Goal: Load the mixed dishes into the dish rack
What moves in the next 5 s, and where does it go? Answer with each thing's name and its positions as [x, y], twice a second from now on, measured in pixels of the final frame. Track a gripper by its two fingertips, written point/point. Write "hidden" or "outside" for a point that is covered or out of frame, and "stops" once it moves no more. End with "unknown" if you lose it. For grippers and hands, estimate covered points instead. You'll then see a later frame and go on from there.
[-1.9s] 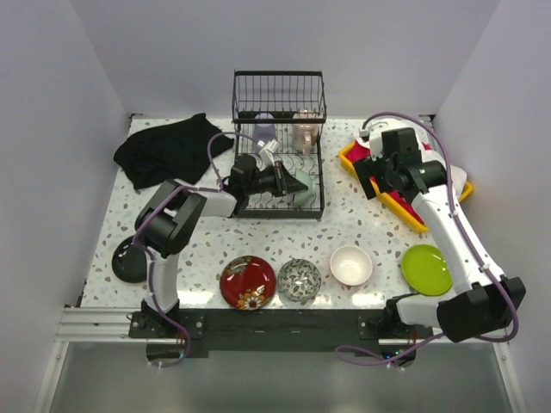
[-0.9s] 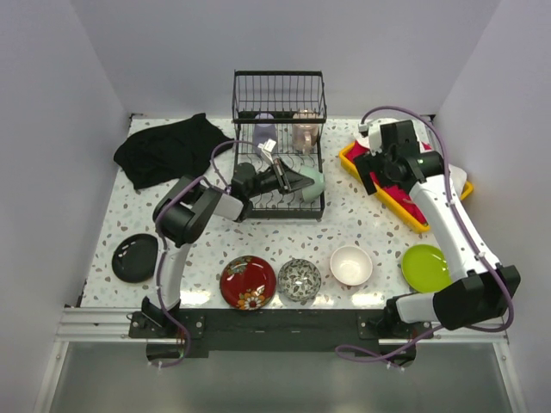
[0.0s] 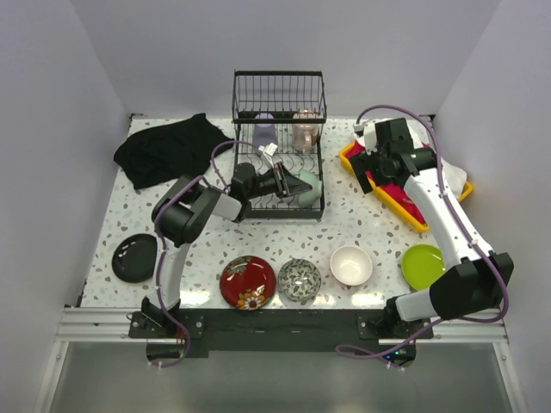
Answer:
pink patterned bowl: [299, 280] [299, 280] [299, 280] [299, 280] [299, 280] [300, 278] [303, 269] [298, 215] [292, 180] [292, 179] [291, 186]
robot's left gripper: [310, 187]/[311, 186] [305, 180]/[312, 178] [284, 174]/[293, 181] [286, 247]/[281, 266] [290, 281]/[281, 297] [293, 288]/[288, 297] [294, 290]/[294, 291] [304, 222]/[304, 223] [287, 180]/[287, 180] [293, 175]/[293, 175] [290, 185]/[290, 185]
robot's right gripper: [367, 185]/[395, 171] [367, 184]/[395, 170] [364, 181]/[393, 168] [360, 189]/[391, 180] [379, 196]/[414, 190] [389, 202]/[424, 200] [388, 202]/[422, 201] [384, 194]/[418, 194] [383, 181]/[417, 182] [390, 184]/[423, 184] [390, 185]/[424, 185]

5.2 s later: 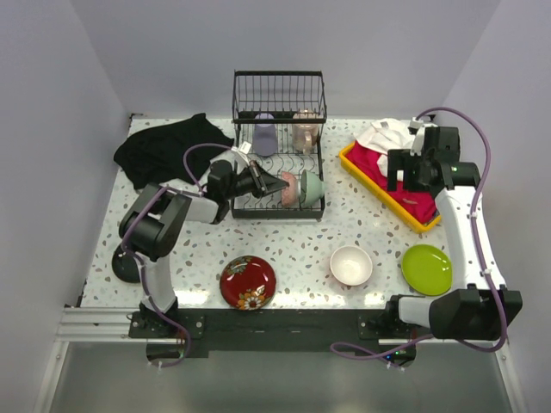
orange bowl with white inside: [351, 266] [351, 266] [351, 266] [351, 266] [351, 264] [350, 260] [319, 212] [272, 147] [256, 179] [265, 178] [271, 186]
robot's left gripper: [288, 184]/[288, 184] [277, 185]/[284, 182] [293, 193]/[298, 207] [328, 263]/[320, 280] [347, 275]/[340, 288] [340, 274]/[337, 280] [335, 255]/[335, 255] [265, 168]/[265, 169] [257, 176]/[258, 176] [263, 175]/[263, 175] [269, 183]/[269, 183]
robot's right gripper: [390, 185]/[424, 185] [391, 186]/[424, 186] [389, 193]/[422, 195] [397, 204]/[428, 215] [399, 209]/[429, 221] [400, 208]/[430, 221] [399, 203]/[428, 216] [398, 201]/[426, 215] [404, 187]/[433, 200] [408, 187]/[438, 198] [408, 188]/[438, 198]

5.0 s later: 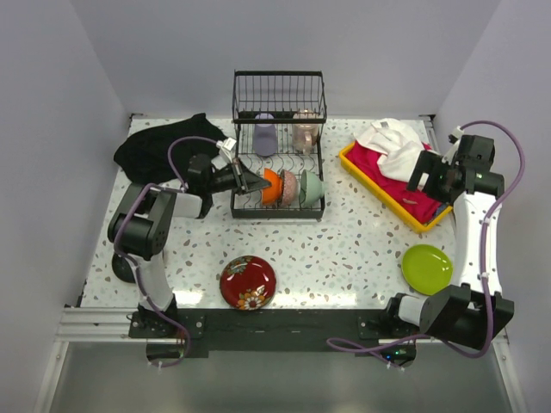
red floral plate: [248, 282] [248, 282] [248, 282] [248, 282] [248, 282] [248, 282] [248, 282] [252, 281] [260, 264] [265, 254] [275, 190]
robot's left gripper: [270, 183]/[270, 183] [268, 184]/[268, 184] [252, 187]/[258, 184] [224, 181]/[235, 183] [218, 215]/[226, 218] [226, 242]/[232, 248] [230, 257]/[234, 262] [239, 267]/[239, 267] [250, 239]/[250, 239] [251, 223]/[253, 228] [218, 143]/[218, 143]
robot's right gripper: [408, 188]/[438, 199] [408, 189]/[438, 200] [404, 188]/[433, 199] [390, 189]/[416, 197] [339, 223]/[360, 218] [305, 239]/[322, 231] [287, 243]/[303, 236] [283, 246]/[298, 240] [269, 262]/[281, 253] [274, 246]/[275, 246] [283, 181]/[285, 179]

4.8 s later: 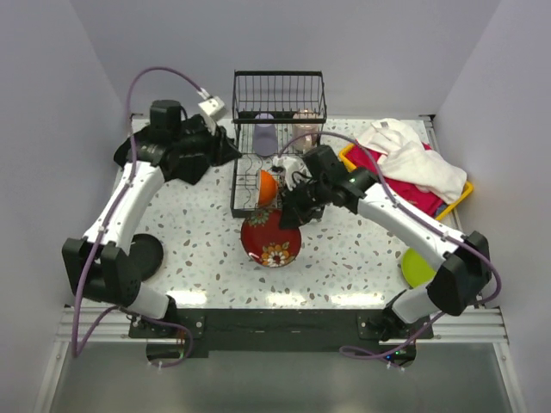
pink patterned bowl: [288, 188] [288, 188] [288, 188] [293, 189] [298, 190] stops
orange bowl with white inside: [267, 188] [267, 188] [267, 188] [272, 190] [276, 192] stops
red floral plate: [271, 237] [279, 134] [302, 82] [317, 67] [319, 69] hidden hidden hidden hidden [322, 85] [322, 85]
robot's left gripper: [237, 149]/[242, 154] [215, 172]/[215, 172] [228, 187]/[228, 187] [235, 193]/[235, 193] [241, 195]/[243, 195] [238, 190]/[242, 190] [237, 190]/[241, 190] [236, 192]/[242, 192] [234, 191]/[242, 192] [198, 176]/[211, 179] [121, 213]/[136, 217]
robot's right gripper: [280, 225]/[282, 224] [295, 128]/[298, 126] [317, 75]/[321, 75] [342, 67]/[345, 66] [333, 70]/[336, 69] [331, 77]/[334, 77] [328, 83]/[331, 82] [327, 85]/[329, 84] [315, 82]/[340, 76] [318, 87]/[352, 81] [281, 185]/[305, 171]

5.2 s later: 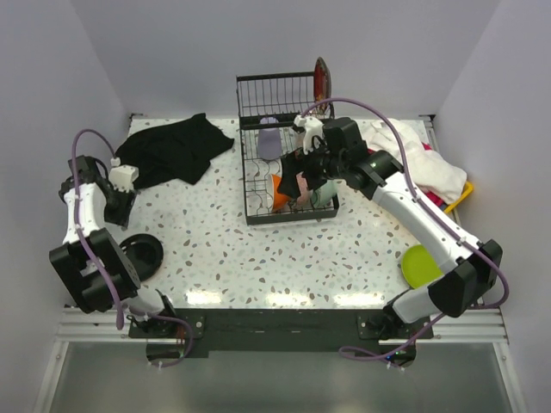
black plate: [138, 258] [138, 259] [141, 262] [141, 262] [141, 262] [162, 255] [168, 250] [177, 253] stops
robot's left gripper: [112, 220]/[127, 225] [118, 228]/[131, 232] [125, 234]/[133, 239] [122, 232]/[130, 239] [136, 239]/[142, 245] [151, 236]/[151, 236] [155, 229]/[155, 229] [165, 235]/[165, 236] [156, 226]/[156, 226] [163, 265]/[163, 265] [175, 269]/[175, 269]
robot's right gripper: [279, 189]/[302, 175] [277, 191]/[299, 177] [267, 192]/[288, 177] [267, 199]/[287, 184] [266, 200]/[286, 184] [247, 205]/[265, 189] [212, 231]/[225, 216] [190, 239]/[200, 227] [194, 231]/[206, 220] [192, 233]/[204, 222] [192, 233]/[202, 224]

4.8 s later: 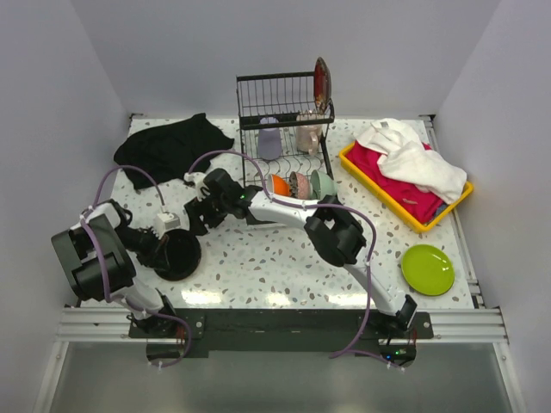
black plate: [176, 255] [176, 253] [175, 253] [174, 250] [180, 239] [190, 235] [196, 234] [198, 231] [202, 227] [207, 221] [212, 214]
robot's left gripper: [169, 267]/[169, 267] [183, 266]/[183, 266] [185, 265]/[185, 265] [183, 259]/[185, 260] [150, 189]/[158, 198] [172, 204]/[177, 215] [175, 204]/[180, 215] [189, 210]/[190, 212] [194, 210]/[194, 211] [197, 204]/[197, 205] [201, 195]/[202, 196]
robot's right gripper: [191, 234]/[203, 223] [195, 233]/[202, 226] [189, 238]/[195, 232] [190, 237]/[190, 237] [194, 223]/[194, 223] [206, 216]/[207, 216] [208, 214]/[209, 214] [208, 208]/[208, 208] [208, 216]/[214, 205] [214, 210]/[219, 204] [223, 200]/[224, 199]

